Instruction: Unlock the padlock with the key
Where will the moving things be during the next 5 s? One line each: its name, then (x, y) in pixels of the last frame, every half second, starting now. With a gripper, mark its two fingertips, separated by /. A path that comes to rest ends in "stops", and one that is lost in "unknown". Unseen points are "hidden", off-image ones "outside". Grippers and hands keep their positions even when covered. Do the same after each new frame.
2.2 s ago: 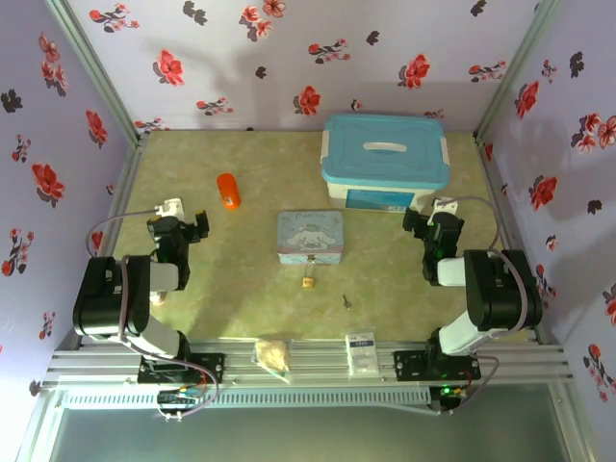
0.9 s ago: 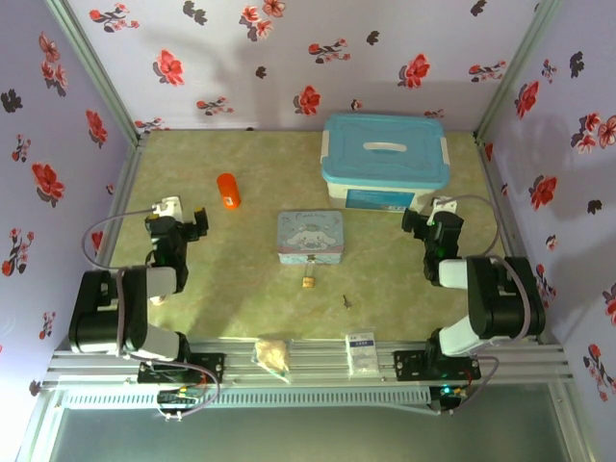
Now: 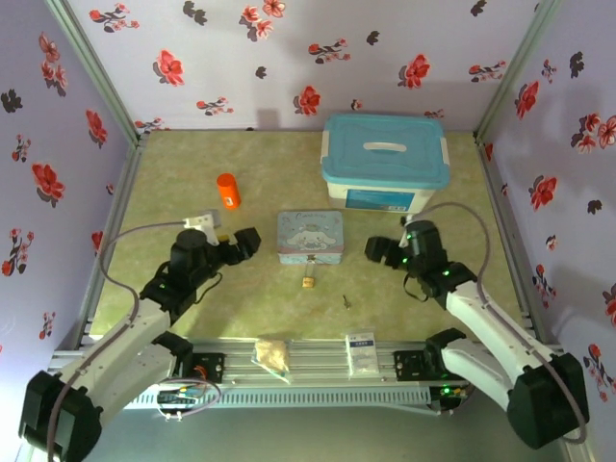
small metal key: (346, 301) hidden hidden hidden hidden (331, 275) (319, 266) (295, 259) (280, 263) (282, 267) (285, 268)
robot's left gripper: (229, 237)/(256, 230) (272, 263)/(296, 258) (275, 267)/(301, 263) (276, 266)/(303, 263) (289, 260)/(316, 261) (306, 260)/(322, 252) (310, 268)/(323, 252) (304, 264)/(302, 240) (293, 266)/(288, 243) (283, 256)/(278, 242) (281, 260)/(279, 249)
robot's right gripper: (372, 243)/(397, 249) (346, 300)/(361, 296) (348, 304)/(357, 302) (349, 300)/(349, 300) (344, 289)/(344, 289) (334, 278)/(334, 278) (323, 269)/(323, 269) (299, 261)/(300, 261) (280, 261)/(280, 260) (286, 268)/(286, 268) (288, 270)/(288, 270)

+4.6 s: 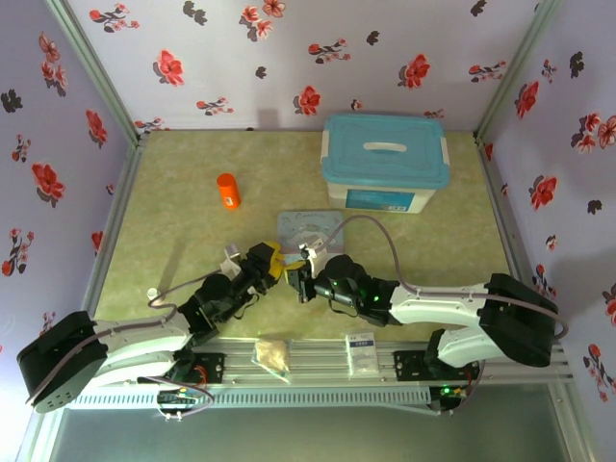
small metal key: (283, 268) (285, 269) (287, 275) (291, 279) (297, 268) (298, 251) (294, 247) (289, 244) (285, 244) (285, 247) (291, 250)
robot's left gripper: (282, 255)/(279, 244) (281, 262)/(279, 250) (286, 267)/(286, 255) (294, 267)/(295, 261) (301, 261)/(301, 261) (297, 232)/(297, 232) (292, 228)/(292, 228) (292, 224)/(292, 224) (290, 225)/(291, 225) (281, 224)/(290, 225) (289, 239)/(292, 240)
robot's right gripper: (286, 268)/(287, 268) (289, 271)/(289, 271) (291, 280)/(292, 280) (295, 283)/(295, 283) (300, 280)/(303, 278) (301, 253)/(310, 246) (290, 256)/(293, 249) (285, 250)/(287, 246) (285, 248)/(285, 248) (285, 253)/(286, 253) (286, 257)/(286, 257)

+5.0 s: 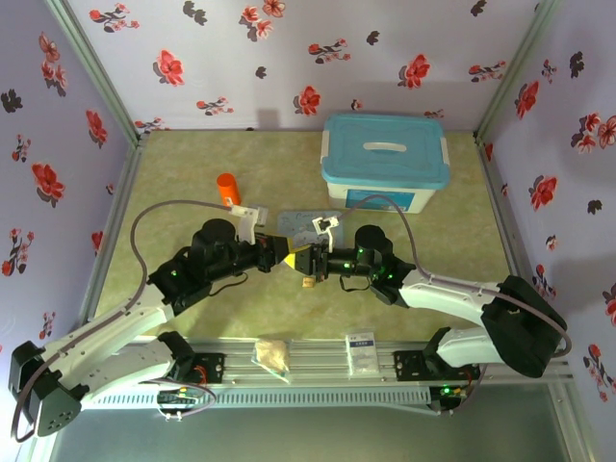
small metal key: (291, 250) (286, 249) (274, 238) (272, 236) (270, 234) (270, 235) (280, 238) (302, 245) (320, 256) (338, 266) (341, 269)
robot's left gripper: (289, 239)/(292, 240) (283, 233)/(283, 233) (270, 222)/(270, 222) (269, 218)/(269, 218) (269, 220)/(269, 220) (268, 221)/(268, 221) (252, 228)/(265, 223) (264, 245)/(283, 242) (294, 272)/(311, 273) (303, 271)/(318, 272) (308, 277)/(316, 278)
robot's right gripper: (286, 257)/(286, 257) (284, 255)/(291, 247) (278, 242)/(280, 238) (272, 238)/(273, 234) (271, 236)/(271, 235) (271, 236)/(272, 236) (281, 240)/(281, 240) (319, 252)/(319, 252) (342, 265)/(342, 265) (346, 269)/(346, 269) (347, 270)/(347, 270)

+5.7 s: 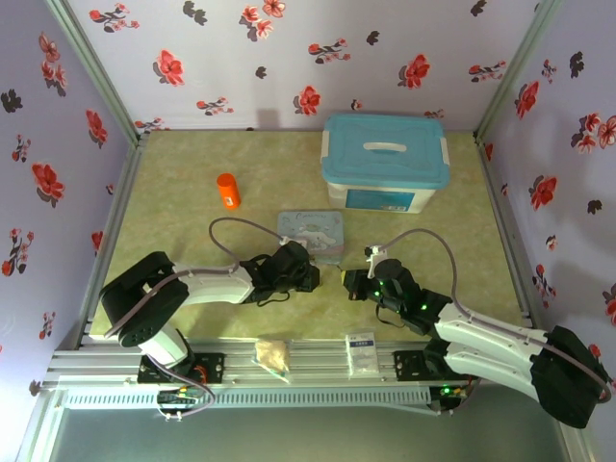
small metal key: (340, 269) (343, 271) (346, 275) (332, 283) (321, 279) (319, 278) (320, 277) (318, 274) (317, 270) stops
brass padlock: hidden hidden hidden (304, 270) (309, 266) (309, 264) (309, 263) (308, 260) (309, 257) stops
robot's left gripper: (311, 276)/(317, 276) (311, 278)/(324, 278) (314, 278)/(320, 278) (311, 274)/(313, 273) (314, 269)/(316, 268) (314, 266)/(315, 265) (314, 265)/(315, 264) (314, 262)/(316, 260) (313, 260)/(314, 258) stops
robot's right gripper: (345, 273)/(345, 273) (347, 273)/(347, 273) (351, 278)/(351, 278) (335, 286)/(336, 286) (326, 284)/(326, 284) (323, 283)/(323, 283) (323, 281)/(323, 281) (323, 277)/(324, 277) (322, 275)/(322, 275) stops

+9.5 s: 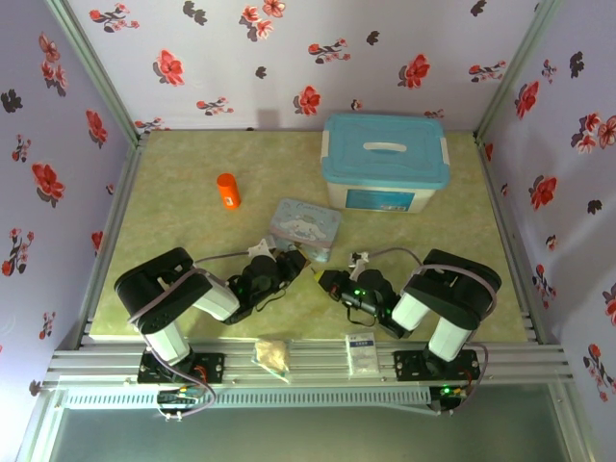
small metal key: (314, 272) (311, 270) (310, 269) (312, 269) (313, 268) (313, 267) (312, 267) (319, 262) (324, 266) stops
brass padlock: (302, 255) (303, 255) (303, 255) (303, 255) (304, 254) (305, 254) (305, 254) (311, 250) (316, 252) stops
light blue cartoon tin box: (304, 229) (305, 229) (305, 229) (305, 229) (305, 229) (306, 228) (307, 227) (311, 228) (316, 231) stops
robot's left gripper: (304, 256)/(306, 255) (306, 258)/(308, 256) (307, 258)/(308, 256) (307, 257)/(308, 255) (308, 256)/(309, 254) (308, 255)/(309, 254) (308, 255)/(309, 253) (315, 252)/(316, 250) (321, 255)/(322, 254) stops
robot's right gripper: (317, 275)/(317, 275) (316, 274)/(316, 274) (315, 274)/(315, 274) (316, 272)/(316, 272) (317, 270)/(317, 270) (315, 270)/(315, 270) (313, 271)/(313, 271) (323, 268)/(323, 268) (327, 271)/(327, 271) (328, 272)/(328, 273) (333, 267)/(333, 267)

